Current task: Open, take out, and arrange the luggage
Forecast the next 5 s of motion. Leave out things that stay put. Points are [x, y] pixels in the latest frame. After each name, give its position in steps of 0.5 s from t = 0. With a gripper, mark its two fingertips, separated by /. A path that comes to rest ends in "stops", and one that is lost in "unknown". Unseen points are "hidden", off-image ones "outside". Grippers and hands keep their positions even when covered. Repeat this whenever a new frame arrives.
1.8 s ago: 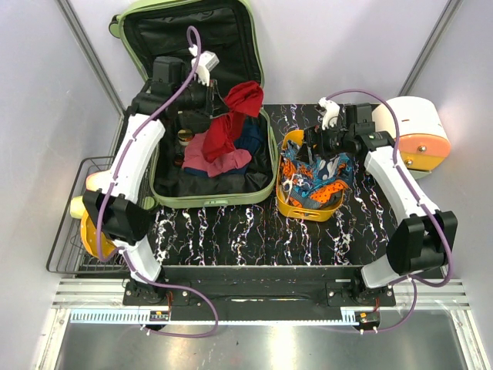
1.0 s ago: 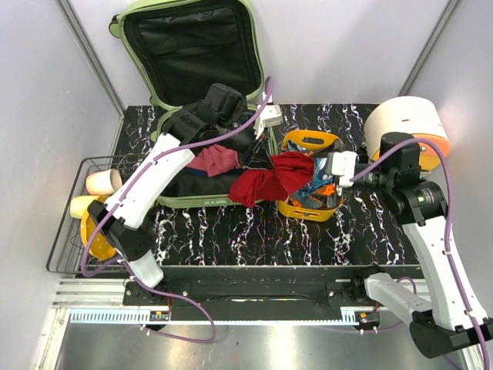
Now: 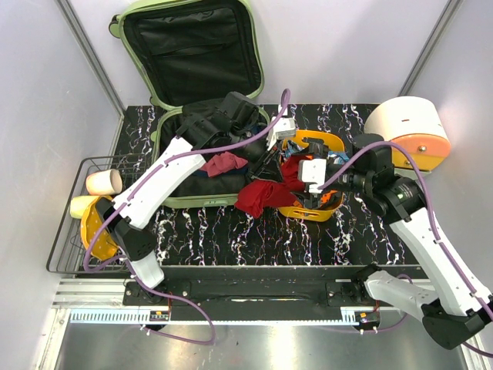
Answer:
red garment: [273, 188] [271, 192] [286, 203] [307, 202] [312, 192] [310, 185] [308, 178] stops
left gripper: [280, 182]/[283, 178] [280, 187]/[284, 184] [250, 178]/[268, 174] [230, 171]/[257, 167] [228, 173]/[253, 167] [224, 172]/[245, 163] [220, 172]/[238, 158] [205, 165]/[219, 150] [186, 156]/[196, 139] [193, 165]/[205, 145] [193, 178]/[204, 161]
right gripper: [290, 157]/[291, 194] [286, 173]/[287, 189] [300, 181]/[301, 187] [317, 174]/[320, 179] [322, 162]/[327, 167] [320, 154]/[327, 160] [317, 147]/[327, 153] [316, 144]/[328, 151] [317, 144]/[330, 152] [317, 145]/[330, 154] [316, 148]/[330, 157]

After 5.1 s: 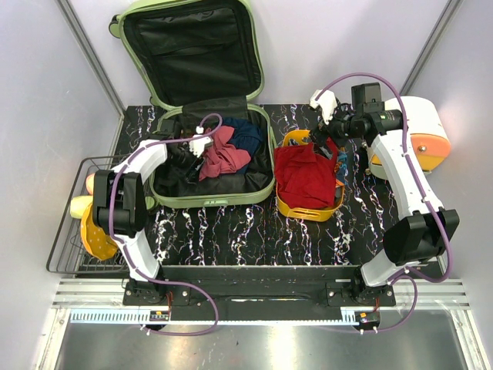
pink garment: [222, 154] [221, 154] [221, 154] [217, 153] [216, 152] [217, 151] [219, 151] [219, 151] [214, 149] [211, 146] [227, 164]
left gripper: [192, 182]/[203, 166] [193, 173]/[202, 158] [195, 174]/[206, 156] [199, 145]/[209, 139] [220, 137]/[228, 134] [223, 147]/[234, 143] [225, 171]/[240, 161] [231, 164]/[243, 155] [227, 146]/[234, 140] [221, 139]/[226, 134] [230, 151]/[233, 147]
right gripper: [316, 149]/[330, 158] [316, 152]/[330, 161] [316, 153]/[330, 162] [316, 154]/[330, 163] [315, 156]/[330, 165] [314, 156]/[330, 165] [310, 154]/[327, 162] [310, 154]/[327, 162] [305, 155]/[322, 163] [290, 156]/[310, 168] [266, 128]/[258, 161]

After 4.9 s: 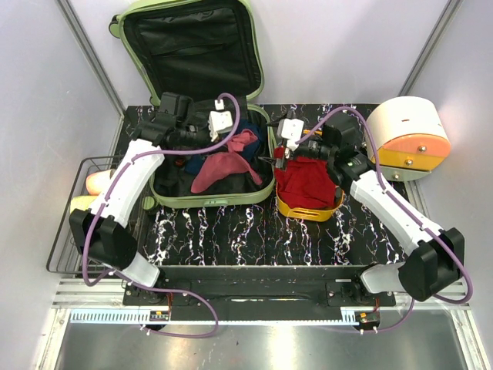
pink garment: [226, 163] [233, 176] [236, 179] [266, 184] [296, 189] [305, 181] [307, 170] stops
navy blue garment: [228, 150] [228, 150] [228, 150] [228, 150] [228, 150] [228, 150] [228, 150] [228, 150] [228, 150] [214, 151] [207, 154]
left gripper: [229, 150]/[232, 146] [236, 161]/[239, 157] [235, 165]/[238, 160] [226, 171]/[240, 164] [218, 177]/[242, 168] [217, 174]/[241, 165] [219, 167]/[240, 159] [227, 163]/[245, 151] [237, 158]/[252, 141] [219, 151]/[229, 145] [222, 155]/[233, 142]
right gripper: [267, 125]/[260, 158] [254, 148]/[249, 183] [247, 169]/[247, 177] [276, 166]/[277, 173] [305, 164]/[308, 170] [312, 150]/[318, 158] [313, 134]/[322, 143] [311, 148]/[322, 152] [309, 172]/[321, 170] [308, 183]/[320, 179] [308, 183]/[320, 179]

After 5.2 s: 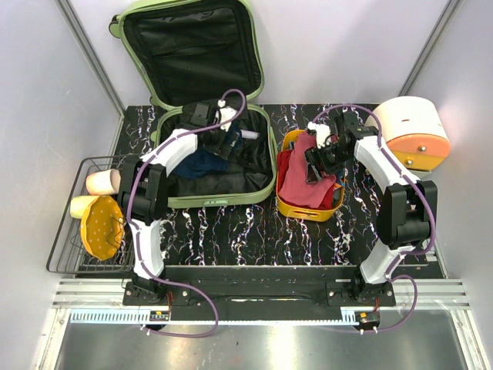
navy blue garment: [205, 155] [201, 156] [207, 154] [216, 151] [231, 150] [263, 161] [286, 175] [297, 187] [311, 174] [314, 159] [314, 158]
left gripper: [225, 158]/[237, 140] [223, 155]/[235, 139] [221, 150]/[231, 138] [222, 144]/[228, 138] [234, 137]/[239, 134] [265, 150]/[270, 146] [285, 169]/[289, 164] [293, 183]/[297, 178] [242, 163]/[270, 154] [230, 161]/[254, 155] [224, 164]/[246, 158]
right gripper: [308, 183]/[320, 179] [308, 183]/[320, 179] [307, 177]/[320, 176] [306, 169]/[319, 172] [303, 158]/[319, 168] [312, 140]/[311, 167] [315, 149]/[308, 173] [310, 175]/[310, 181] [328, 150]/[329, 157] [325, 137]/[330, 143] [322, 131]/[332, 139]

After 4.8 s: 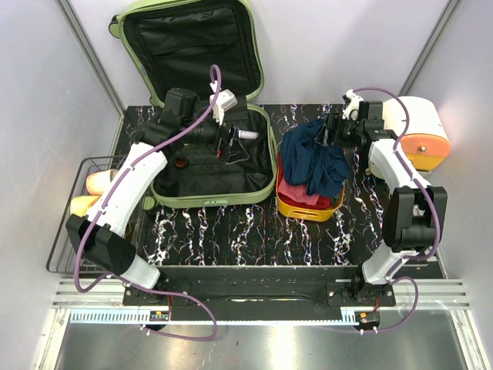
red garment: [307, 175] [307, 175] [307, 175] [307, 175] [307, 175] [311, 181] [317, 188] [321, 193] [321, 193] [332, 201] [358, 213]
pink garment: [306, 173] [306, 173] [306, 173] [306, 173] [306, 173] [312, 180] [317, 187] [322, 193] [322, 193] [335, 199] [361, 211]
navy blue garment: [314, 159] [314, 159] [315, 168] [316, 171] [316, 170] [319, 172] [324, 178] [330, 183] [330, 183] [338, 188] [363, 200]
yellow basket: [310, 177] [310, 177] [310, 177] [310, 177] [310, 177] [315, 181] [320, 187] [324, 193] [324, 193] [335, 201] [362, 213]
left gripper: [226, 163]/[249, 157] [220, 166]/[241, 159] [218, 169]/[239, 162] [214, 172]/[235, 165] [210, 176]/[230, 169] [208, 180]/[228, 173] [208, 181]/[228, 175] [207, 183]/[226, 176] [203, 188]/[222, 180] stops
right gripper: [317, 140]/[327, 145] [325, 129]/[333, 141] [300, 182]/[310, 183] [301, 182]/[313, 184] [302, 199]/[320, 207] [308, 209]/[320, 216] [311, 205]/[325, 209] [307, 191]/[326, 193] [283, 184]/[295, 190] [315, 209]/[322, 214] [347, 231]/[354, 235]

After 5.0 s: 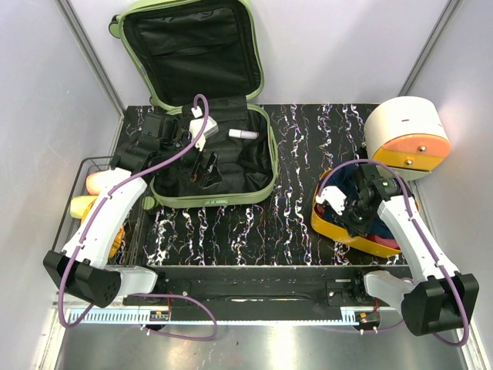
red garment: [360, 214] [373, 216] [373, 216] [374, 216] [398, 223] stops
pink garment: [363, 212] [374, 214] [374, 214] [376, 215] [401, 221] stops
navy blue garment: [365, 201] [377, 202] [376, 202] [375, 202] [401, 208] stops
yellow basket: [364, 214] [375, 216] [375, 216] [376, 216] [401, 223] stops
left gripper: [203, 188]/[222, 180] [203, 186]/[221, 177] [202, 185]/[221, 177] [202, 184]/[221, 175] [199, 186]/[216, 180] [202, 175]/[219, 167] [210, 164]/[227, 156] [214, 156]/[231, 149] [217, 150]/[234, 145] [219, 146]/[235, 141] [221, 142]/[237, 138]
right gripper: [349, 233]/[357, 237] [359, 237]/[368, 242] [345, 188]/[364, 198] [301, 193]/[320, 208] [321, 215]/[345, 226] [368, 141]/[381, 143] [397, 115]/[412, 119] [409, 117]/[431, 121] [395, 118]/[420, 124] [382, 115]/[404, 119] [416, 118]/[429, 120]

